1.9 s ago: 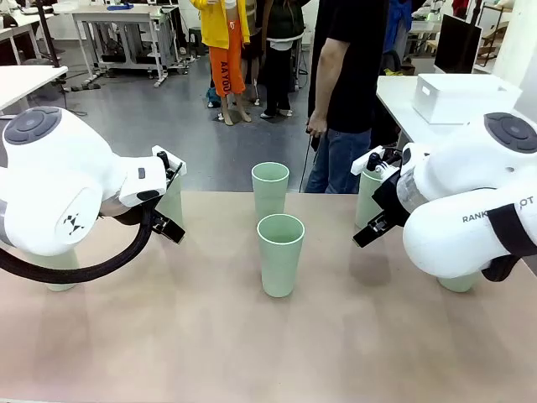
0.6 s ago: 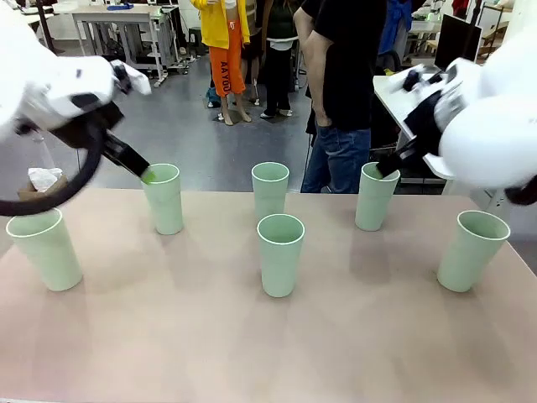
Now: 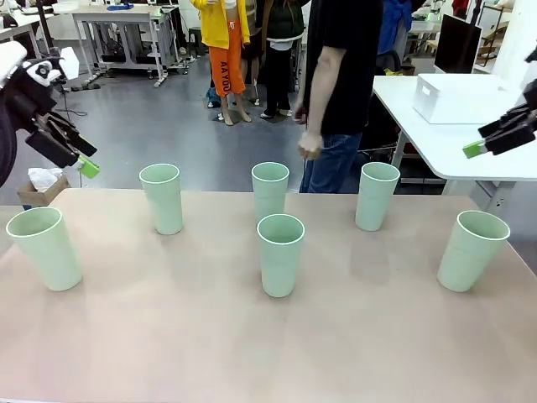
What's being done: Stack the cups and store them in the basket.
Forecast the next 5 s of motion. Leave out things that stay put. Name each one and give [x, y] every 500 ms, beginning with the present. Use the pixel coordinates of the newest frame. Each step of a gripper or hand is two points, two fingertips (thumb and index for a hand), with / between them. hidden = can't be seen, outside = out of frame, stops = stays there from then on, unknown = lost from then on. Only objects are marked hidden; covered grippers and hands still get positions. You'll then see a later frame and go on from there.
hand on the left: [320, 154]/[315, 158] [337, 153]/[332, 157] [341, 153]/[337, 158] [342, 153]/[338, 157] [343, 154]/[338, 158] [343, 154]/[338, 158] [344, 154]/[339, 158] [344, 154]/[339, 158] [344, 154]/[339, 158] [324, 149]/[319, 152] [305, 145]/[299, 146]
robot's left gripper: [96, 173]/[94, 152] [93, 175]/[93, 153] [56, 162]/[60, 141] [16, 173]/[29, 152] outside outside outside outside stops
robot's right gripper: [477, 134]/[462, 150] [480, 136]/[466, 154] [504, 128]/[494, 143] outside outside outside outside outside stops

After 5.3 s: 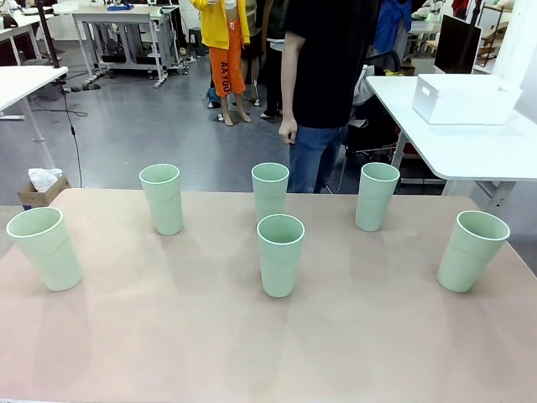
hand on the left: [293, 142]/[287, 142] [271, 154]/[265, 155] [251, 168]/[245, 170] [231, 182]/[225, 185] [227, 184]/[221, 186] [226, 187]/[220, 189] [228, 184]/[222, 186] [234, 183]/[227, 185] [237, 182]/[230, 185] stops
hand on the right: outside outside outside [323, 171]/[325, 175] [321, 175]/[324, 178] outside outside [327, 176]/[330, 179] [331, 177]/[333, 180] stops
robot's left gripper: outside outside outside outside outside outside outside outside outside/[17, 172] outside/[23, 194] outside/[21, 192]
robot's right gripper: outside outside outside outside outside outside outside outside [515, 159]/outside [506, 183]/[534, 202] [506, 182]/[535, 202]

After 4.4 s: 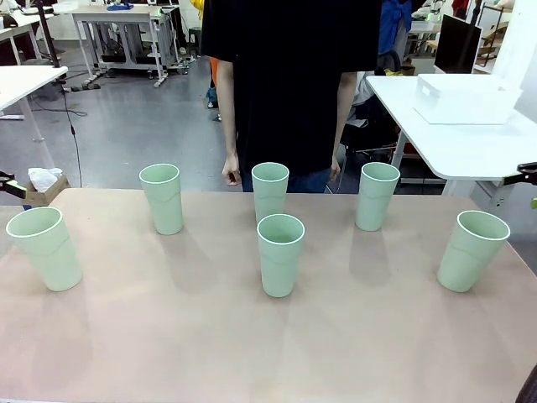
robot's left gripper: outside/[21, 191] outside/[21, 191] outside/[20, 206] outside/[29, 210] outside/[28, 219] [7, 252]/[41, 224] [14, 250]/[49, 221] [14, 252]/[49, 223] [17, 252]/[52, 224] [20, 254]/[55, 226] [24, 255]/[59, 227]
robot's right gripper: [507, 180]/[535, 199] [506, 182]/[535, 201] [499, 191]/[527, 212] [487, 212]/[515, 236] [480, 226]/[509, 250] [476, 229]/[505, 254] [471, 233]/[500, 258] [469, 235]/[498, 260] [468, 236]/[496, 261] [460, 238]/[487, 262] [458, 237]/[485, 262]

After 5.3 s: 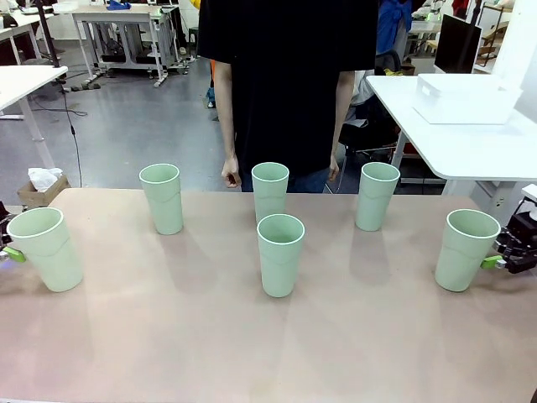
robot's left gripper: [23, 256]/[59, 228] [24, 259]/[62, 230] [22, 263]/[61, 234] [24, 264]/[63, 234] [26, 267]/[65, 238] [29, 269]/[69, 240] [33, 269]/[72, 240] [35, 265]/[71, 234] [39, 264]/[74, 233] [44, 259]/[77, 229] [51, 257]/[76, 236]
robot's right gripper: [456, 237]/[484, 261] [454, 238]/[482, 262] [453, 239]/[482, 263] [453, 240]/[484, 264] [454, 243]/[486, 267] [450, 246]/[482, 270] [446, 245]/[477, 270] [443, 243]/[473, 268] [440, 245]/[470, 271] [438, 247]/[468, 273] [438, 251]/[459, 269]

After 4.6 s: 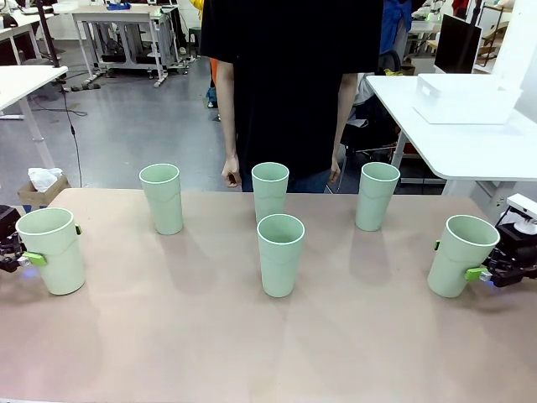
light green cup: [53, 250] [54, 252] [60, 237] [68, 219] [76, 201] [86, 179] [94, 178] [100, 183] stops
light green cup: [461, 255] [461, 257] [458, 245] [454, 230] [451, 215] [438, 189] [426, 185] [419, 188] stops
hand on the left: [238, 184]/[232, 186] [238, 184]/[232, 186] [238, 184]/[232, 186] [238, 184]/[232, 186] [238, 184]/[232, 186] [238, 184]/[232, 186] [239, 184]/[232, 186] [239, 184]/[232, 186] [239, 184]/[232, 186] [238, 183]/[230, 185] [251, 171]/[235, 173]
hand on the right: [331, 180]/[334, 182] [331, 180]/[333, 182] [331, 180]/[333, 182] [331, 180]/[333, 182] [331, 180]/[333, 182] [331, 180]/[333, 182] [332, 179]/[334, 182] [332, 179]/[335, 181] [332, 179]/[335, 181] [335, 179]/[341, 182] [344, 174]/[364, 174]
robot's left gripper: [45, 259]/[77, 229] [54, 257]/[75, 238] [44, 260]/[76, 233] [49, 248]/[79, 223] [72, 208]/[98, 182] [83, 179]/[104, 154] [99, 182]/[117, 158] [103, 187]/[121, 161] stops
robot's right gripper: [438, 247]/[468, 273] [438, 251]/[460, 269] [437, 249]/[464, 272] [436, 244]/[462, 267] [428, 207]/[445, 230] [418, 178]/[428, 198] [405, 173]/[412, 192] [398, 179]/[406, 200] stops

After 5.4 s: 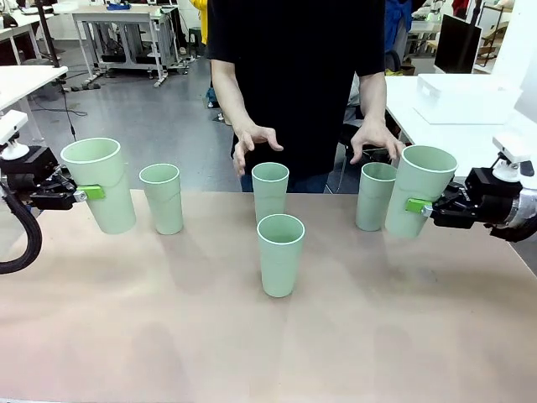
light green cup: [163, 198] [163, 198] [163, 198] [163, 198] [163, 198] [163, 198] [163, 198] [164, 196] [162, 151] [113, 41] [71, 49]
light green cup: [270, 196] [268, 186] [224, 165] [152, 137] [81, 108] [91, 160] stops
light green cup: [376, 196] [375, 185] [390, 168] [415, 148] [440, 128] [430, 165] stops
light green cup: [279, 254] [279, 254] [279, 254] [279, 254] [279, 254] [279, 254] [279, 254] [279, 250] [299, 185] [400, 58] [460, 71]
hand on the left: [281, 149]/[252, 149] [282, 155]/[252, 153] [242, 139]/[205, 129] [177, 110]/[127, 86] [111, 81]/[49, 44] [117, 138]/[49, 113] [151, 100]/[111, 79] [192, 177]/[155, 183] [185, 139]/[146, 138] [144, 32]/[85, 16] [102, 30]/[40, 2]
hand on the right: [352, 162]/[393, 159] [358, 160]/[394, 157] [372, 147]/[415, 144] [393, 125]/[450, 123] [413, 104]/[484, 102] [405, 138]/[474, 143] [354, 117]/[433, 92] [260, 200]/[287, 225] [288, 146]/[320, 160] [374, 24]/[446, 29] [425, 32]/[507, 35]

